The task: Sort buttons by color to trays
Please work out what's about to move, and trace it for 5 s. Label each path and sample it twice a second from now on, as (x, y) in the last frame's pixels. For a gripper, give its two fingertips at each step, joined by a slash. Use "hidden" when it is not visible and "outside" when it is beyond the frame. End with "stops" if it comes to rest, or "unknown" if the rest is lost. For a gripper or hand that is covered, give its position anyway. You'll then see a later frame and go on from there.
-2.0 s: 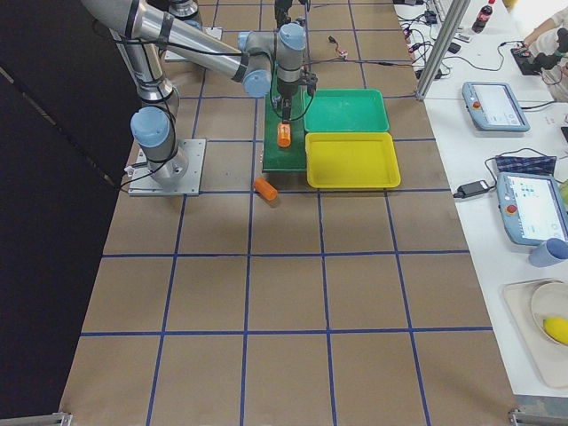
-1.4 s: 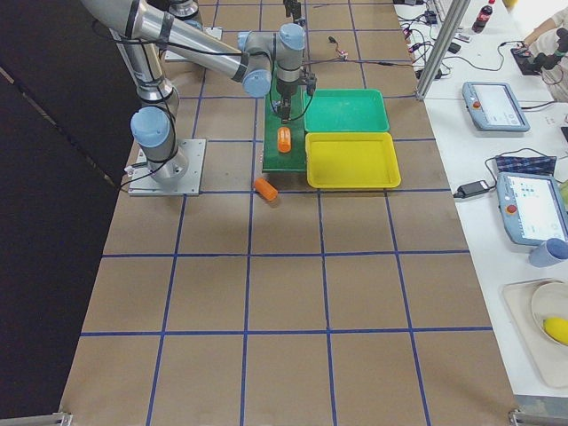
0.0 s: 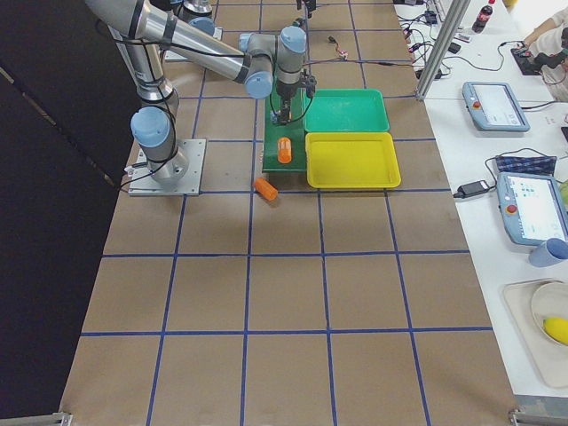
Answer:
orange cylinder with white print: (284, 150) (284, 153) (284, 157) (284, 161) (284, 185) (283, 207) stops
yellow push button: (283, 117) (282, 120) (281, 123) (291, 122) (321, 123) (345, 130) (346, 142) (347, 152) stops
green push button: hidden hidden hidden hidden hidden (285, 95) (285, 98) (285, 101) (285, 104) (285, 108) (286, 110)
green push button: (301, 22) (301, 22) (301, 22) (301, 22) (305, 18) (305, 18) (295, 25) (288, 30) hidden hidden hidden
robot's left gripper: (297, 13)/(307, 20) (296, 16)/(306, 24) (295, 17)/(304, 25) (299, 21)/(303, 25) (308, 16)/(311, 20) (307, 18)/(309, 22) (295, 28)/(294, 32) (292, 31)/(291, 35) (292, 28)/(290, 36) (293, 8)/(292, 18) outside
robot's right gripper: (283, 108)/(283, 125) (283, 113)/(283, 129) (283, 119)/(283, 127) (288, 118)/(288, 124) (329, 122)/(330, 128) (349, 122)/(350, 129) (345, 115)/(347, 132) (320, 102)/(323, 119) (291, 90)/(292, 106) (283, 97)/(284, 111) (284, 105)/(284, 111)

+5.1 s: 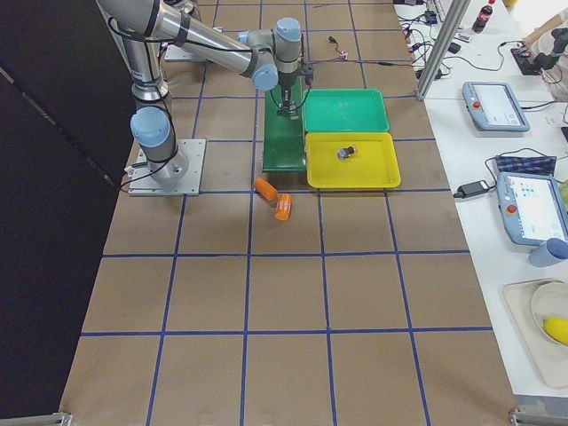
green push button: (287, 110) (323, 104) (351, 103) (351, 108) (351, 114) (351, 114) (351, 114) (351, 114) (351, 114) (351, 114) hidden
yellow push button: hidden (283, 77) (283, 80) (284, 82) (284, 85) (284, 88) (284, 91) (284, 95) (284, 98) (284, 100) (295, 109)
robot's right gripper: (288, 104)/(288, 110) (332, 102)/(332, 107) (350, 100)/(350, 107) (345, 94)/(346, 110) (324, 94)/(325, 110) (316, 89)/(321, 105) (323, 94)/(328, 111) (316, 86)/(322, 102) (298, 81)/(301, 97) (286, 93)/(289, 108) (288, 100)/(289, 107)

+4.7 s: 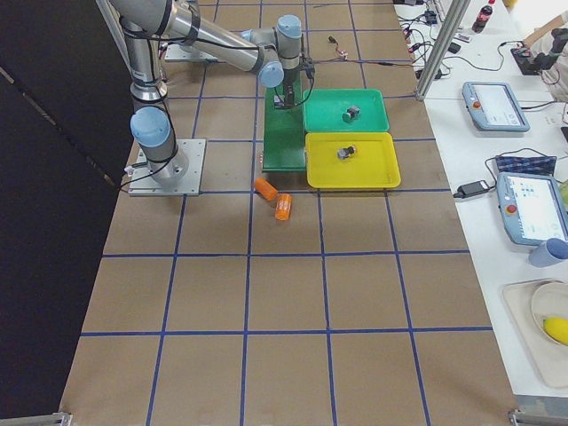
yellow push button: (284, 101) (303, 114) (322, 127) (338, 139) (338, 143) stops
robot's right gripper: (284, 98)/(286, 109) (299, 100)/(300, 107) (334, 115)/(336, 123) (340, 128)/(342, 139) (338, 125)/(341, 140) (331, 117)/(334, 131) (311, 110)/(313, 125) (294, 111)/(296, 126) (296, 109)/(297, 127) (291, 99)/(293, 115) (289, 89)/(290, 105)

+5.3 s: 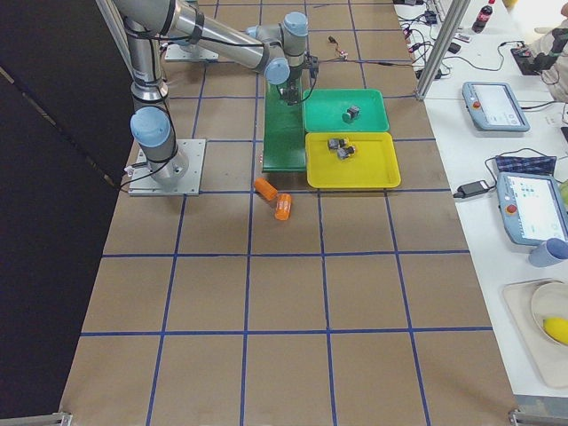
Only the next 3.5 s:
green push button: (288, 94) (296, 91) (304, 89) (318, 91) (338, 101) (343, 104) stops
robot's right gripper: (289, 89)/(289, 105) (291, 88)/(292, 103) (297, 93)/(298, 100) (328, 82)/(329, 89) (341, 78)/(343, 90) (335, 49)/(337, 65) (316, 26)/(318, 43) (315, 24)/(317, 41)

